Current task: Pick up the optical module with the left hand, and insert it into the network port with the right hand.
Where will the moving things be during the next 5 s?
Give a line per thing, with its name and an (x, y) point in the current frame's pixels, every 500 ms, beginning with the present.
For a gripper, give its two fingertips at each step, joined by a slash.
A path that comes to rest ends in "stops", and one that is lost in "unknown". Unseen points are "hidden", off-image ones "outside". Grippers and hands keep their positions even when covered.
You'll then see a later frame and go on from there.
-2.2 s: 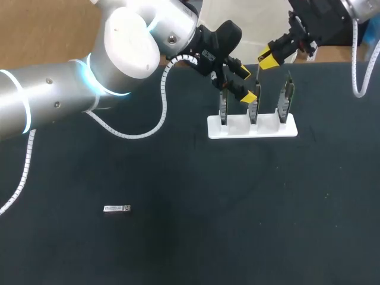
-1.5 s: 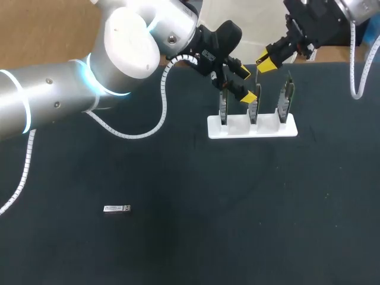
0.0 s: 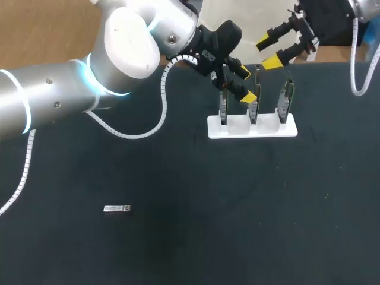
silver optical module: (257, 76) (257, 79) (257, 81) (257, 84) (256, 87) stops
robot's right gripper: (264, 65)/(257, 48) (257, 60)/(256, 58) (256, 63)/(255, 63) (255, 69)/(255, 69) (255, 74)/(255, 74) (255, 75)/(255, 75) (256, 76)/(256, 76) (255, 71)/(255, 70) (275, 60)/(275, 60) (303, 67)/(303, 67) (312, 71)/(312, 71)

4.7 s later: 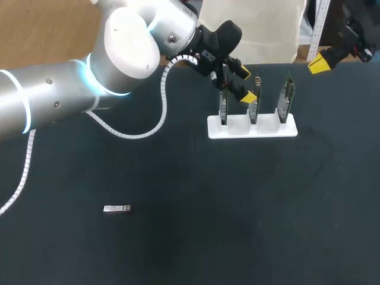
robot's left gripper: (247, 77)/(253, 98) (247, 77)/(253, 98) (247, 77)/(253, 98) (248, 76)/(253, 97) (238, 48)/(243, 74) (182, 51)/(187, 84) (128, 116)/(133, 152) (112, 168)/(114, 207) (108, 185)/(105, 222) (110, 198)/(106, 234) (110, 202)/(109, 237)
robot's right gripper: (310, 69)/(310, 69) (310, 72)/(310, 72) (307, 74)/(306, 73) (311, 81)/(302, 66) stops

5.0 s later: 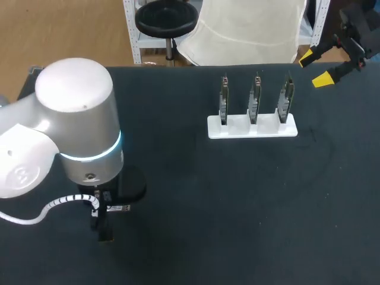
silver optical module: (117, 209) (118, 210) (118, 212) (121, 210) (126, 159) (137, 77) (197, 33) (247, 24) (274, 29) (287, 40) (293, 48)
robot's left gripper: (110, 202)/(109, 237) (109, 203)/(109, 238) (112, 208)/(111, 231) (113, 215)/(112, 220) (115, 172)/(117, 176) (132, 82)/(134, 86) (194, 29)/(196, 33) (246, 25)/(248, 30) (277, 34)/(278, 38) (288, 46)/(290, 49) (293, 55)/(294, 59)

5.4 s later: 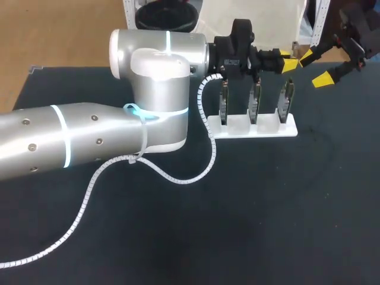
robot's left gripper: (293, 60)/(295, 63) (296, 60)/(298, 63) (296, 60)/(298, 63) (297, 62)/(298, 65) (296, 63)/(298, 65) (296, 63)/(298, 65) (296, 63)/(298, 65) (296, 63)/(298, 65) (296, 63)/(298, 65) (295, 62)/(297, 64) (295, 58)/(301, 69)
robot's right gripper: (313, 83)/(301, 65) (313, 83)/(301, 65) (313, 83)/(301, 65) (313, 83)/(301, 65) (313, 83)/(301, 65) (312, 63)/(301, 42) (304, 60)/(293, 37) (300, 60)/(290, 38) (298, 58)/(289, 38) (294, 51)/(292, 46) (294, 50)/(292, 47)

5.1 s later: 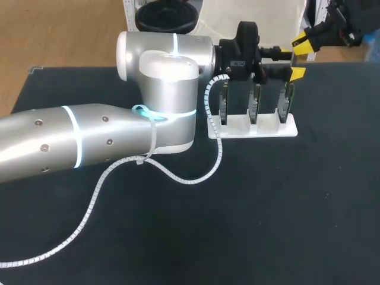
silver optical module: (294, 56) (295, 55) (296, 54) (295, 54) (294, 54) (294, 54) (295, 54) (295, 57) (293, 63) (293, 68) (292, 71)
robot's left gripper: (294, 57)/(302, 70) (291, 53)/(303, 73) (280, 61)/(289, 81) (277, 71)/(285, 89) (277, 69)/(285, 89) (278, 71)/(284, 92) stops
robot's right gripper: (294, 50)/(292, 47) (295, 49)/(294, 45) (296, 48)/(295, 44) (296, 48)/(294, 44) (295, 48)/(293, 45) (295, 49)/(293, 45) (295, 49)/(293, 45) (295, 51)/(294, 47) (294, 58)/(292, 54) (293, 63)/(292, 59) (293, 65)/(292, 62)

